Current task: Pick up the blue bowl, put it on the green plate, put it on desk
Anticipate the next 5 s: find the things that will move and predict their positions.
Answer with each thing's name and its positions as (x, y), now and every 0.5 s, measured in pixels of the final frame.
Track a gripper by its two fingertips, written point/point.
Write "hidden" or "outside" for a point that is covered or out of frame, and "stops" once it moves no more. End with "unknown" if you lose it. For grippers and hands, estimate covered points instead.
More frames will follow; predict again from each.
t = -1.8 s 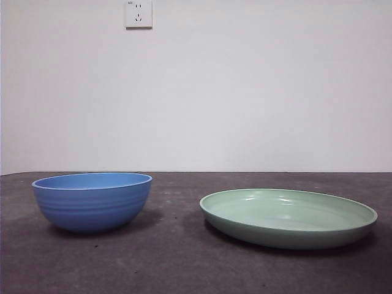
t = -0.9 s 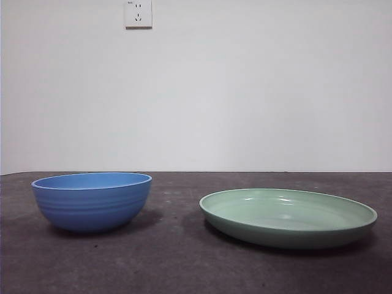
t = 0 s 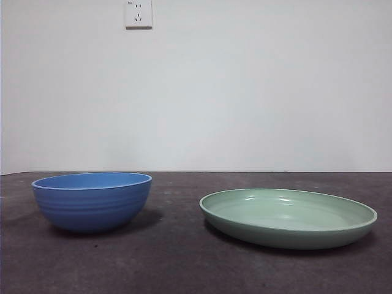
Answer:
blue bowl: (92, 202) (92, 202) (92, 202) (92, 202) (92, 202) (92, 202) (91, 193) (115, 163) (222, 140) (277, 181) (275, 192)
left gripper: outside outside (0, 70)/(9, 26) (0, 75)/(7, 31) (11, 131)/(46, 89) (23, 187)/(79, 148) (30, 197)/(66, 177) (57, 160)/(68, 160) (168, 136)/(177, 134) (223, 173)/(231, 171) (213, 178)/(241, 172)
right gripper: outside outside (375, 22)/(391, 64) (375, 22)/(391, 64) (381, 28)/(391, 69) (386, 33)/(391, 73) (386, 33)/(391, 74) (386, 34)/(391, 74) outside outside outside

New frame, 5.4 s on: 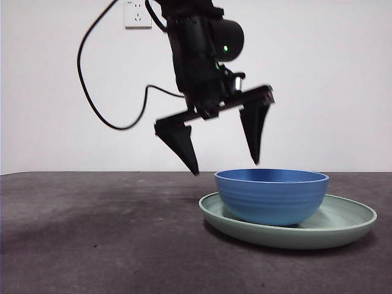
blue bowl: (272, 197) (272, 197) (272, 197) (272, 197) (272, 197) (272, 197) (272, 197) (272, 197) (270, 196) (245, 189) (176, 172)
green plate: (288, 219) (288, 219) (288, 219) (288, 219) (288, 219) (288, 219) (288, 219) (288, 219) (286, 218) (262, 213) (188, 196)
right gripper: outside outside outside outside outside (377, 73)/(391, 92) (356, 156)/(391, 172) (349, 206)/(386, 216) (340, 213)/(362, 214) (319, 203)/(329, 201) (253, 188)/(261, 186)

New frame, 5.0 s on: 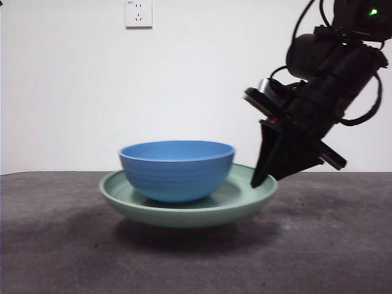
blue bowl: (177, 171) (158, 200) stops
green plate: (189, 195) (167, 223) stops
right gripper: (254, 187)/(262, 185) (238, 218)/(248, 216) (235, 144)/(277, 166) outside outside outside outside outside outside outside outside

